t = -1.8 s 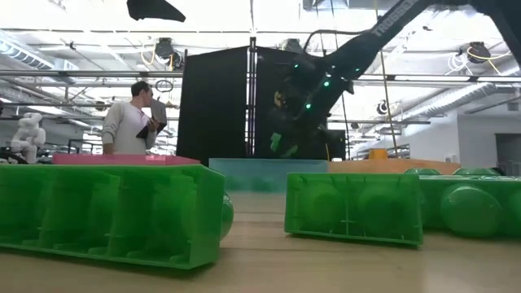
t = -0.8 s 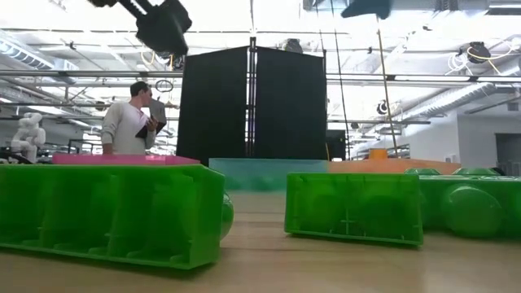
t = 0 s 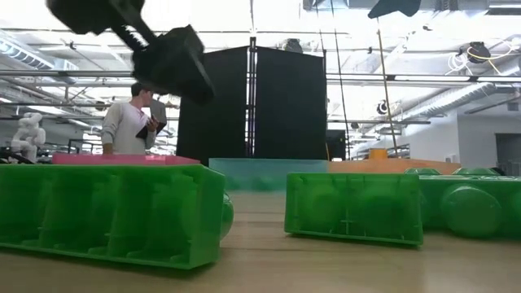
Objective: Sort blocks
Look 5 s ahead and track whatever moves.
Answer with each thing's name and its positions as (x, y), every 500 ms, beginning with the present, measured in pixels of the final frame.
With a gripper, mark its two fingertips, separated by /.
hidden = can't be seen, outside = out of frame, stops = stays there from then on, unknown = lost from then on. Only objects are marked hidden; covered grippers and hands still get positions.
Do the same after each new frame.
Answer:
long green block: (104, 215) (104, 215) (108, 211) (175, 141) (237, 94) (246, 120) (254, 158) (268, 184) stops
robot's left gripper: (210, 56)/outside (177, 130)/(51, 55) (156, 229)/(87, 250) (210, 144)/(209, 136) (253, 73)/(262, 71) (252, 122)/(261, 119) (241, 134)/(259, 131) (311, 59)/(313, 41) (329, 74)/(323, 57) (367, 99)/(361, 84) (379, 147)/(374, 139)
robot's right gripper: outside/(371, 18) outside/(372, 18) outside/(372, 18) outside/(371, 16) outside outside outside outside outside outside outside

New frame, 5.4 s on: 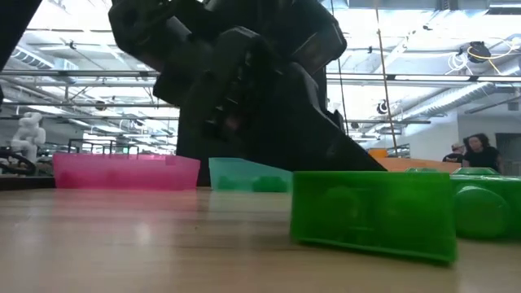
short green block: (373, 216) (465, 228) (474, 230) stops
long green block: (449, 207) (439, 199) (431, 129) (327, 99) (281, 110) (256, 127) (243, 163) (240, 182) stops
short green block: (452, 195) (453, 195) (453, 195) (453, 195) (453, 195) (453, 195) (453, 195) (453, 195) (453, 195) (453, 195) (435, 194)
robot's left gripper: (389, 165)/(384, 158) (375, 197)/(375, 195) (378, 124)/(383, 108) (309, 85)/(319, 79) (275, 104)/(287, 98) (246, 119)/(261, 116) (239, 136)/(254, 134) (265, 138)/(291, 130) (368, 78)/(388, 62) (445, 89)/(490, 61) (385, 155)/(419, 156)

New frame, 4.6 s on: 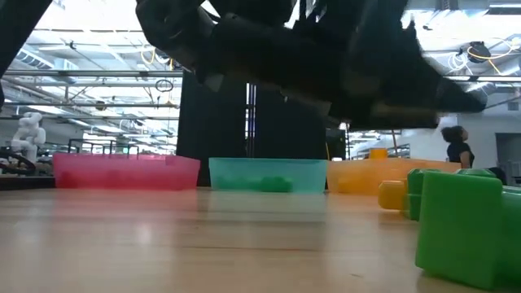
short green block: (453, 195) (431, 193) (408, 192) (404, 191) (403, 191) (401, 191) (401, 191) (400, 192) (400, 194) (404, 195) (374, 120)
yellow block: (411, 195) (402, 194) (393, 192) (391, 192) (391, 192) (391, 192) (391, 192) (391, 192) (391, 192) hidden (391, 192)
robot's left gripper: (443, 96)/(489, 70) (383, 154)/(415, 153) (373, 115)/(398, 106) (414, 100)/(437, 96) (399, 136)/(424, 136) (403, 142)/(433, 144) (397, 148)/(421, 155) (409, 160)/(438, 163) (410, 142)/(432, 144) (411, 183)/(431, 189) (415, 139)/(430, 131)

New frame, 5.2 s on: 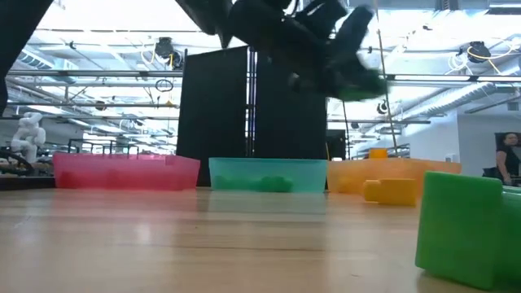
short green block: (361, 85) (289, 127) (277, 162) (275, 168) stops
yellow block: (391, 192) (391, 192) (391, 192) (391, 192) (391, 192) (391, 192) (386, 175) (380, 150) (373, 124) (374, 137) (377, 170)
robot's left gripper: (371, 78)/(383, 71) (286, 122)/(295, 120) (272, 132)/(293, 129) (336, 100)/(348, 86) (375, 136)/(392, 132) (387, 183)/(408, 184) (398, 180)/(409, 176) (400, 80)/(411, 72) (367, 100)/(377, 94) (389, 120)/(399, 114) (383, 134)/(406, 126)

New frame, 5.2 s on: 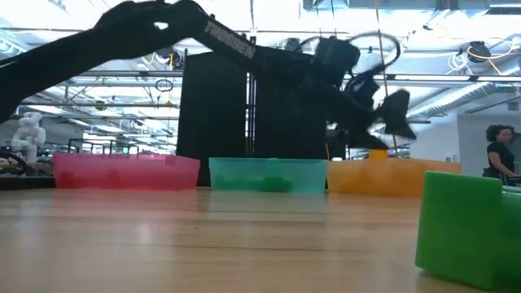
short green block: (474, 230) (474, 230) (474, 230) (474, 230) (474, 230) (474, 230) (477, 212) (436, 194) (340, 103) (294, 75) (303, 107)
robot's left gripper: (390, 130)/(417, 118) (432, 77)/(444, 42) (364, 44)/(405, 10) outside (408, 69)/outside (428, 85)/outside (444, 204)/outside (438, 225)/(502, 218) (338, 48)/(363, 38) (284, 68)/(295, 70) (304, 114)/(314, 110)

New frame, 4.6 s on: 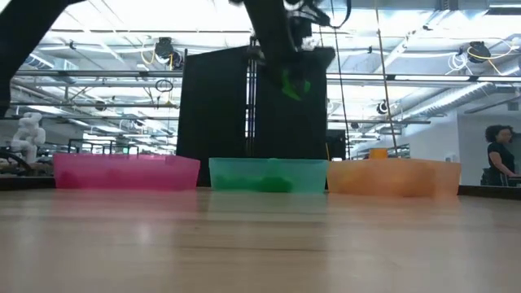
short green block: (296, 84) (305, 113) (300, 125) (300, 165) (301, 182) stops
robot's left gripper: (288, 79)/(299, 80) (307, 110)/(317, 105) (298, 119)/(312, 113) (310, 103)/(333, 80) outside outside outside outside (117, 11)/outside (122, 55)/(102, 9) (125, 62)/(111, 20)
robot's right gripper: outside outside outside outside outside outside outside outside outside (437, 22)/(413, 54) (424, 59)/(407, 86)

